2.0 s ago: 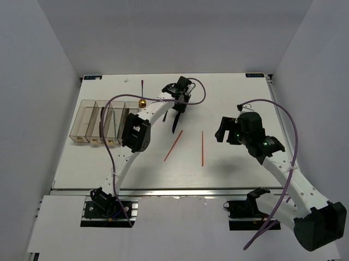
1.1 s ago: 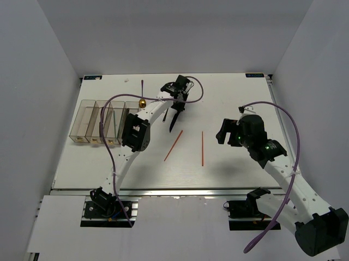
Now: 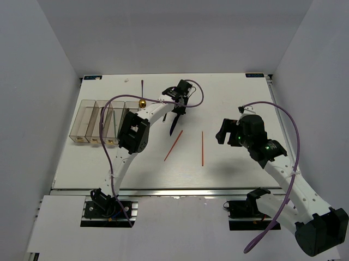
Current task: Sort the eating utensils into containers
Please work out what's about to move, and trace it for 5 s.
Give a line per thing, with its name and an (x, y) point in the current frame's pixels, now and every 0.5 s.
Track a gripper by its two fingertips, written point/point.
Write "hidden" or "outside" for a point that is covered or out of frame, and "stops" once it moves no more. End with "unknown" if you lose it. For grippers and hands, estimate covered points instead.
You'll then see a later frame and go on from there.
dark blue knife: (177, 118) (175, 120) (173, 118) (141, 115) (97, 115) (94, 115) (95, 119) (96, 120) hidden (96, 123) (96, 123)
robot's left gripper: (178, 113)/(181, 114) (175, 116)/(178, 116) (174, 112)/(177, 113) (143, 103)/(146, 104) (93, 105)/(96, 105) (94, 103)/(97, 103) (94, 109)/(97, 109) (85, 100)/(98, 99) (116, 64)/(132, 61) (133, 91)/(146, 89) (139, 95)/(145, 94)
robot's right gripper: (217, 135)/(233, 137) (217, 135)/(233, 136) (217, 135)/(233, 136) (217, 135)/(233, 136) (213, 136)/(228, 136) (211, 138)/(225, 137) (211, 138)/(225, 137) (211, 138)/(225, 137) (212, 138)/(227, 138) (214, 139)/(230, 140) (214, 139)/(230, 140)

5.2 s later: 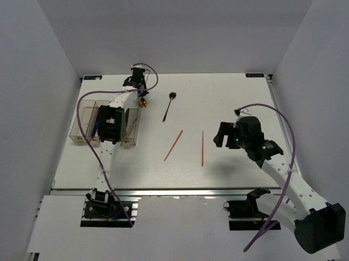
gold spoon with purple handle: (143, 95) (142, 86) hidden hidden (82, 116) (78, 116) (80, 116) (82, 123) stops
robot's left gripper: (142, 94)/(142, 94) (150, 88)/(150, 88) (91, 77)/(91, 77) (89, 120)/(89, 120) (85, 115)/(85, 115) (76, 115)/(76, 115) (79, 114)/(79, 114) (76, 117)/(85, 117) (64, 90)/(79, 85) (153, 67)/(168, 65) (155, 102)/(169, 102)

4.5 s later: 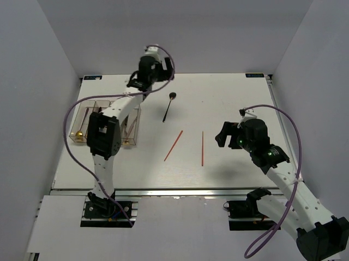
black spoon: (170, 107) (169, 107) (169, 107) (163, 105) (113, 99) (81, 102) (83, 111) (85, 118) hidden (88, 121) (88, 121)
robot's left gripper: (156, 71)/(171, 70) (156, 102)/(169, 102) (163, 102)/(171, 102) (169, 104)/(169, 104) (101, 78)/(101, 78) (83, 101)/(83, 101) (85, 108)/(85, 108) (80, 111)/(86, 112) (71, 91)/(88, 88) (154, 105)/(169, 108) (166, 138)/(179, 143)
robot's right gripper: (216, 137)/(233, 137) (220, 138)/(236, 139) (220, 138)/(236, 139) (219, 138)/(236, 139) (218, 138)/(235, 138) (216, 138)/(231, 137) (215, 138)/(231, 136) (215, 138)/(230, 136) (215, 138)/(230, 136) (220, 137)/(237, 137) (224, 142)/(242, 143)

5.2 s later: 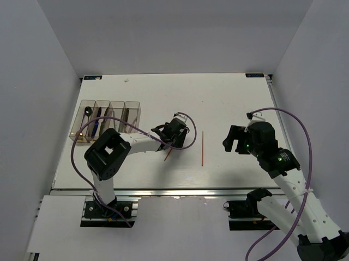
orange chopstick: (173, 146) (176, 148) hidden (112, 115) (114, 117) (117, 124) stops
orange chopstick: (202, 148) (202, 148) (202, 148) (202, 148) (202, 148) (202, 148) (202, 148) (202, 148) (171, 135) (134, 120) (115, 117)
robot's left gripper: (169, 140)/(180, 144) (179, 142)/(179, 142) (141, 103)/(141, 103) (115, 102)/(115, 102) (116, 111)/(116, 111) (110, 115)/(119, 116) (101, 101)/(120, 99) (99, 131)/(117, 126) (93, 132)/(111, 124) (75, 137)/(91, 124) (72, 142)/(87, 127)
robot's right gripper: (224, 142)/(241, 143) (224, 142)/(241, 143) (223, 141)/(241, 142) (220, 140)/(238, 141) (217, 138)/(233, 139) (209, 138)/(225, 140) (202, 141)/(210, 141) (201, 151)/(205, 151) (187, 153)/(187, 153) (131, 123)/(131, 123) (114, 118)/(114, 118)

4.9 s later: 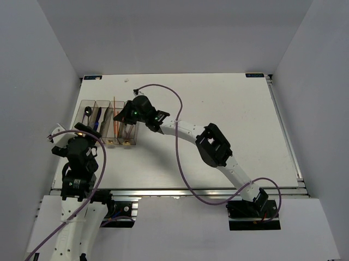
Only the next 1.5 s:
orange chopstick: (115, 116) (117, 119) (117, 125) (117, 128)
robot's left gripper: (72, 141)/(87, 126) (70, 144)/(85, 128) (70, 143)/(85, 128) (75, 133)/(93, 121)
robot's right gripper: (115, 118)/(115, 118) (116, 121)/(117, 121) (112, 118)/(120, 120) (183, 103)/(204, 101)

